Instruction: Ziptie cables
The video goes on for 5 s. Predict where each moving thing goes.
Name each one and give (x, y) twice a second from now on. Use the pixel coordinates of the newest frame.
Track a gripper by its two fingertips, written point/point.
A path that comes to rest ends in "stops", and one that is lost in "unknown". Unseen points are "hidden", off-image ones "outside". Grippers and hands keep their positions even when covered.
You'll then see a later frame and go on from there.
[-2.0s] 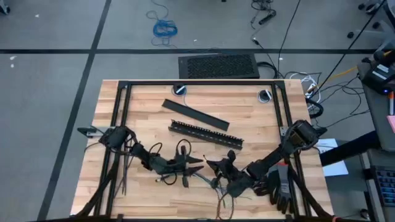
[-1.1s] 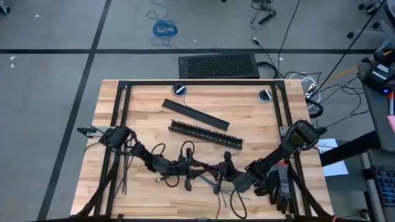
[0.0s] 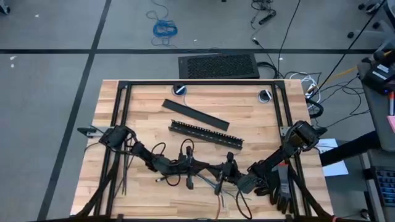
black zip tie: (216, 179) (216, 179) (215, 177) (208, 175) (206, 176) (204, 175) (201, 170) (200, 170) (200, 170) (197, 170) (191, 172)
left gripper: (209, 164)/(209, 165) (209, 163)/(209, 164) (206, 162)/(206, 163) (197, 163)/(196, 164) (194, 167)/(193, 168) (193, 166)/(193, 167) (191, 158)/(191, 166) (191, 157)/(189, 164) (191, 158)/(189, 161) (188, 160)/(187, 161) (180, 164)/(180, 165)
right gripper: (206, 166)/(206, 167) (206, 165)/(206, 166) (205, 161)/(204, 164) (202, 161)/(201, 168) (193, 160)/(194, 168) (189, 165)/(191, 168) (188, 161)/(189, 163) (187, 161)/(188, 163) (188, 161)/(189, 163) (196, 163)/(196, 166) (216, 169)/(213, 174)

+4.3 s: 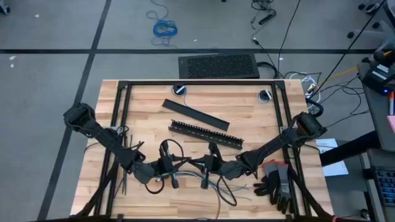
black zip tie: (200, 170) (194, 171) (187, 179) (179, 193) (171, 196) (167, 194) (165, 193) (169, 190) (176, 184) (183, 178) (191, 192)
bundle of colored cables: (205, 181) (205, 181) (205, 181) (205, 181) (205, 181) (205, 181) (206, 181) (212, 182) (220, 185) (224, 186) (225, 191)
left gripper: (191, 158)/(190, 160) (183, 162)/(183, 164) (182, 167)/(181, 168) (179, 176)/(179, 178) (170, 176)/(169, 177) (165, 172)/(164, 173) (163, 170)/(162, 171) (165, 166)/(164, 168) (170, 161)/(169, 163) (176, 155)/(175, 157) (187, 165)/(186, 166)
right gripper: (188, 160)/(189, 163) (208, 167)/(206, 171) (216, 173)/(214, 178) (201, 171)/(199, 180) (181, 169)/(181, 180) (173, 170)/(174, 178) (173, 170)/(173, 176) (180, 171)/(181, 176) (194, 174)/(194, 177) (201, 176)/(201, 179) (201, 184)/(201, 187)

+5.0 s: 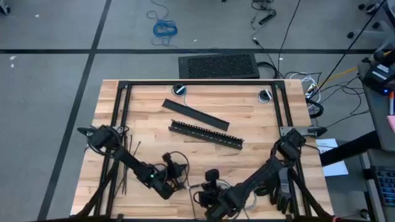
black zip tie: (191, 192) (193, 195) (195, 194) (197, 194) (197, 193) (198, 192) (201, 190) stops
left gripper: (187, 165)/(186, 166) (194, 171)/(194, 172) (196, 169)/(195, 170) (197, 168)/(197, 169) (198, 167)/(197, 168) (198, 166)/(198, 167) (199, 163)/(198, 164) (199, 161)/(199, 162) (199, 161)/(199, 162) (199, 161)/(199, 163) (202, 164)/(202, 165)
right gripper: (201, 184)/(201, 187) (201, 188)/(200, 191) (196, 184)/(196, 187) (193, 180)/(192, 186) (206, 178)/(204, 185) (221, 176)/(217, 185) (229, 180)/(225, 188) (236, 183)/(232, 191) (231, 189)/(225, 198) (231, 175)/(226, 182) (243, 170)/(240, 177)

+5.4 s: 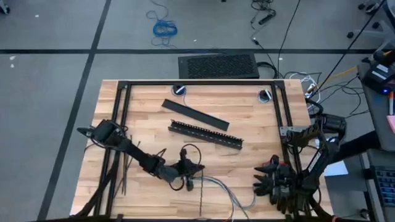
black zip tie: (201, 191) (203, 192) (203, 192) (203, 192) (203, 192) (203, 192) (204, 191) (206, 192) (208, 195) stops
right gripper: (254, 168)/(254, 176) (231, 173)/(231, 181) (216, 178)/(217, 186) (215, 182)/(216, 189) (213, 185)/(215, 193) (214, 187)/(216, 194) (217, 186)/(218, 194) (219, 189)/(220, 197) (219, 199)/(221, 207) (218, 208)/(221, 215) (219, 212)/(221, 219)

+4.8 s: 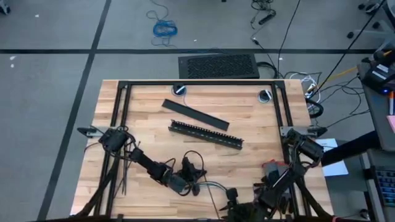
right gripper: (219, 210)/(221, 218) (218, 213)/(221, 220) (219, 216)/(222, 221) (218, 217)/(221, 221) (216, 218)/(218, 221) (214, 219)/(216, 221) outside outside outside (209, 220)/(212, 221) (208, 213)/(210, 215)

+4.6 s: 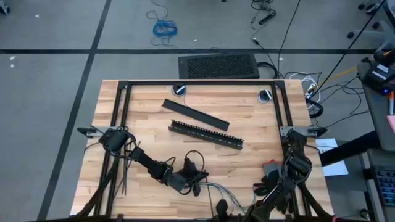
black zip tie: (210, 197) (209, 193) (209, 189) (209, 186) (207, 179) stops
right gripper: (209, 220)/(212, 221) (207, 212)/(210, 213) (206, 204)/(208, 205) (205, 195)/(206, 197) (206, 185)/(207, 187) (204, 184)/(204, 186) (203, 184)/(204, 185) (203, 182)/(203, 184) stops

